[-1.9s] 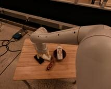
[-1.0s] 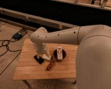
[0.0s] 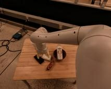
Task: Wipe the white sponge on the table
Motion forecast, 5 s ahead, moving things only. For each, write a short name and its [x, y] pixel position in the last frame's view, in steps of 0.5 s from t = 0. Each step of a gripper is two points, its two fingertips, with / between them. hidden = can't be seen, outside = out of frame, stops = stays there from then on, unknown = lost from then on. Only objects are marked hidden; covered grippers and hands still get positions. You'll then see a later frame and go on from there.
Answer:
robot's right gripper: [39, 59]/[49, 58] [39, 59]/[49, 57] [40, 59]/[50, 57] [39, 58]/[49, 56] [41, 56]/[50, 55] [41, 56]/[50, 55] [42, 56]/[50, 55] [42, 56]/[50, 55] [42, 57]/[50, 56] [43, 56]/[49, 56] [45, 56]/[46, 56]

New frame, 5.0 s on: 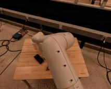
white sponge: [47, 57] hidden hidden hidden hidden [42, 63] [44, 67] [47, 66] [49, 63] [47, 61] [43, 60]
black remote control: [39, 59] [39, 59] [39, 59] [39, 59] [38, 62] [36, 66] [35, 67] stops
red-brown snack bar: [50, 65] [50, 65] hidden hidden hidden [50, 65] [52, 65] [54, 64] [55, 62] hidden hidden
robot's right gripper: [45, 56]/[46, 56] [46, 55]/[46, 55] [46, 53]/[46, 53] [42, 52]/[42, 52] [38, 55]/[39, 55] [38, 61]/[39, 61] [42, 66]/[43, 66] [44, 65]/[44, 65] [46, 60]/[47, 60] [44, 58]/[45, 58] [40, 58]/[41, 58]

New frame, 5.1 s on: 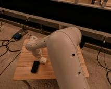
white sponge: [42, 60] [41, 64] [44, 67] [49, 68] [49, 66] [46, 63] [43, 64] [41, 68] [47, 68] [49, 65] [46, 62]
black remote control: [35, 67] [35, 67] [35, 67] [35, 67] [35, 67] [35, 67] [33, 69] [31, 72] stops
robot's right gripper: [40, 58]/[40, 58] [38, 61]/[39, 61] [40, 66]/[41, 66] [46, 67]/[46, 67] [49, 63]/[50, 63] [44, 60]/[45, 60] [38, 63]/[38, 62] [37, 68]/[38, 68] [44, 68]/[45, 67] [47, 64]/[48, 63] [43, 60]/[44, 60]

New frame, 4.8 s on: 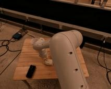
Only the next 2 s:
white sponge: [48, 62] [42, 62] [43, 65] [43, 67] [45, 66]
robot's right gripper: [46, 61]/[46, 61] [39, 61]/[40, 61] [36, 65]/[37, 65] [40, 66]/[41, 66] [41, 64]/[42, 64]

